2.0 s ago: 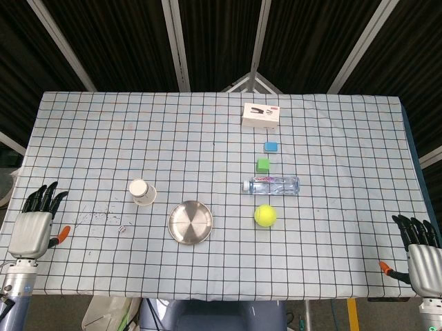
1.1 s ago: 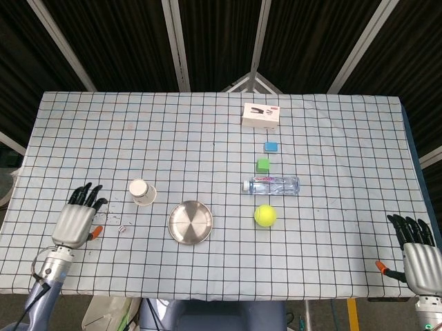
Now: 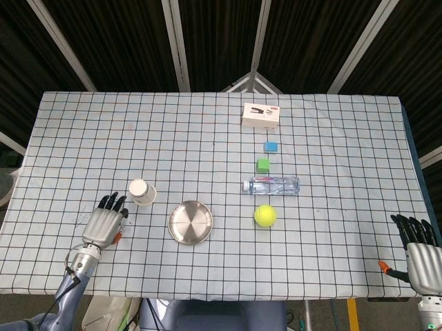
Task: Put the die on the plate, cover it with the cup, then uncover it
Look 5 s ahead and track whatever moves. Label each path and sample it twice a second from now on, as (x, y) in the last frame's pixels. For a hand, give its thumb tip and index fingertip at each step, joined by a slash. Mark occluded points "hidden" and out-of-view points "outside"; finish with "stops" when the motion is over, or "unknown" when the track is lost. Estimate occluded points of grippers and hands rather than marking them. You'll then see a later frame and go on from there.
small white die: (122, 228) (122, 223) (120, 223) (120, 223) (120, 225) (120, 227) (116, 229) (112, 230) (113, 230) (125, 231) (154, 235)
left robot hand: (120, 233)/(126, 215) (117, 235)/(124, 218) (116, 233)/(122, 217) (116, 232)/(121, 218) (118, 232)/(122, 221) (118, 233)/(122, 223) (115, 235)/(118, 224) (112, 235)/(114, 224) (112, 233)/(114, 224) (125, 235)/(127, 227) (153, 239)/(157, 230)

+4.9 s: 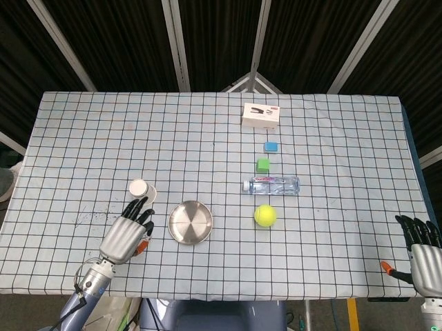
small white die: (146, 238) (183, 225) hidden (191, 223) stops
left robot hand: (146, 242)/(149, 233) (180, 229)/(186, 217) (185, 230)/(193, 217) (178, 223)/(194, 192) (150, 206)/(164, 165) (138, 198)/(148, 162) (141, 198)/(150, 170) (141, 198)/(150, 173) (142, 197)/(151, 173) (144, 198)/(152, 174) (146, 198)/(154, 176)

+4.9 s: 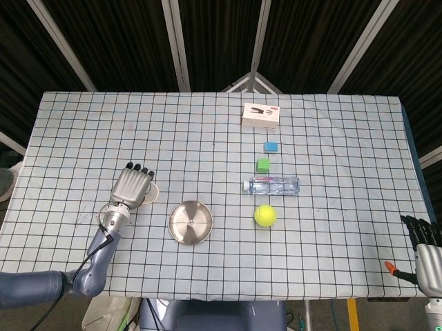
white paper cup: (145, 191) (158, 192) (176, 203) (189, 215) (191, 218) (190, 217) (189, 217) (189, 217) (187, 218) (188, 219) (191, 219)
left robot hand: (144, 198)/(153, 175) (154, 198)/(161, 179) (172, 209)/(181, 188) (187, 220)/(198, 197) (189, 225)/(204, 198) (184, 226)/(201, 197) (178, 225)/(193, 199) (180, 226)/(196, 203) (179, 226)/(194, 204) (181, 227)/(196, 205) (185, 227)/(200, 205)
right robot hand: (385, 263)/(401, 217) (386, 262)/(403, 216) (390, 261)/(407, 215) (393, 261)/(412, 215) stops

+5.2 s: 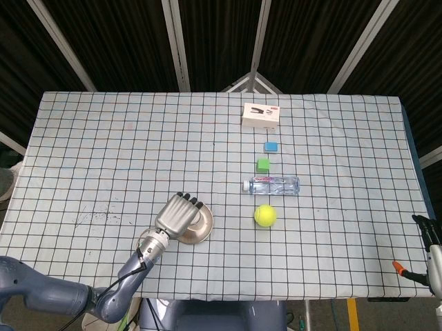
white paper cup: (192, 218) (195, 214) (198, 221) (200, 241) (192, 237) (186, 228) (180, 214) (182, 203) (195, 214) (185, 218) (183, 200)
round metal plate: (191, 222) (193, 221) (195, 226) (197, 240) (194, 239) (190, 231) (184, 218) (185, 206) (193, 212) (190, 217) (187, 217)
left robot hand: (187, 226)/(202, 204) (193, 224)/(207, 203) (195, 230)/(211, 211) (193, 248)/(208, 230) (185, 244)/(201, 224) (181, 237)/(196, 216) (176, 223)/(191, 203) (180, 212)/(192, 190) (190, 223)/(206, 205) (178, 226)/(194, 205) (180, 210)/(192, 188)

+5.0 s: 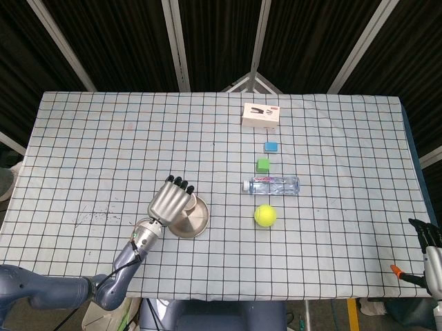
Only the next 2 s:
white paper cup: (183, 200) (169, 192) (118, 184) (121, 182) (130, 179)
left robot hand: (180, 210)/(192, 188) (157, 203)/(171, 179) (108, 191)/(116, 169) (113, 188)/(120, 168) (119, 195)/(131, 160)
right robot hand: (392, 265)/(410, 220) (389, 266)/(406, 220) (387, 266)/(403, 220) stops

